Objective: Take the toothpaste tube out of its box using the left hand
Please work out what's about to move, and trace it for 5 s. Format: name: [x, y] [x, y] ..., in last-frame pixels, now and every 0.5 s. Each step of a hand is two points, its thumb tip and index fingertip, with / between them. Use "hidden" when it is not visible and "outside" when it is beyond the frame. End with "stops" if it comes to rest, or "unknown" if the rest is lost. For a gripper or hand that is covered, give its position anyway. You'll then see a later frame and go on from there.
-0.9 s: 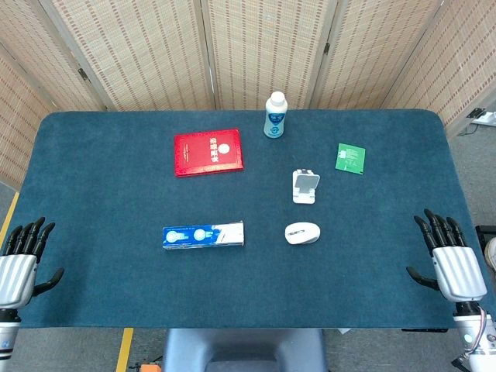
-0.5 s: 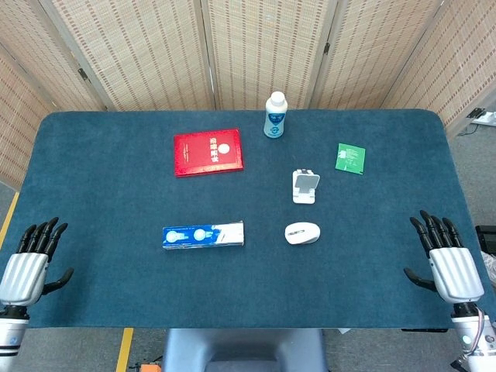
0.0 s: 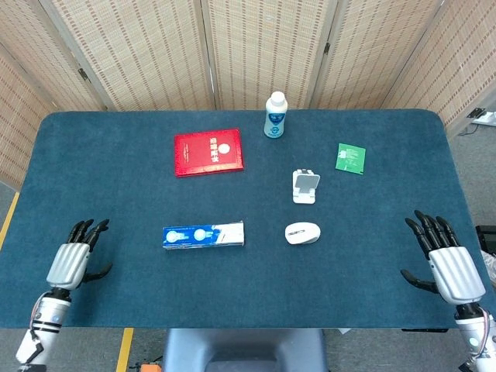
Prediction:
blue and white toothpaste box: [203, 236] [203, 236] [203, 236] [203, 236] [203, 236] [203, 236] [203, 235] [193, 237] [182, 230] [177, 226] [168, 224]
left robot hand: [111, 264]/[108, 220] [131, 255]/[125, 213] [152, 256]/[146, 213] [165, 256]/[159, 211] [170, 253]/[164, 208] [172, 251]/[166, 209] [173, 250]/[168, 217] [160, 252]/[158, 224] [149, 240]/[149, 211] [145, 233]/[148, 204] [140, 226]/[145, 199]
right robot hand: [401, 270]/[406, 219] [403, 273]/[408, 220] [406, 275]/[411, 222] [425, 277]/[442, 224] [445, 280]/[473, 226] [446, 281]/[475, 228] [446, 281]/[476, 227] [440, 282]/[465, 229] [425, 280]/[442, 228] [420, 280]/[433, 227] [418, 280]/[430, 228]

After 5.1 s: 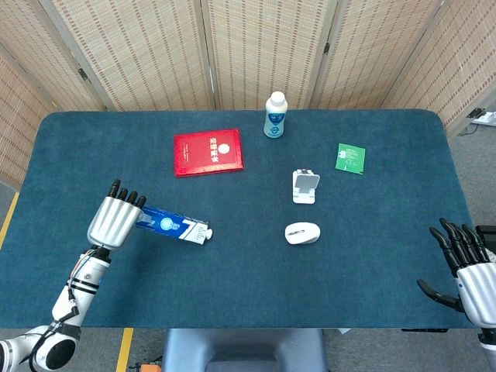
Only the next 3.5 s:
blue and white toothpaste box: [167, 223] [161, 211] [159, 200] [155, 170] [169, 175] [181, 192] [175, 202] [174, 200]
toothpaste tube with white cap: [177, 226] [181, 222] [186, 217] [193, 207] [177, 210] [174, 213] [176, 210] [177, 210]
left robot hand: [139, 225]/[144, 198] [141, 212]/[146, 188] [141, 200]/[149, 181] [137, 174]/[146, 159] [140, 184]/[146, 163] [145, 206]/[143, 179] [143, 222]/[137, 187] [137, 226]/[130, 176]

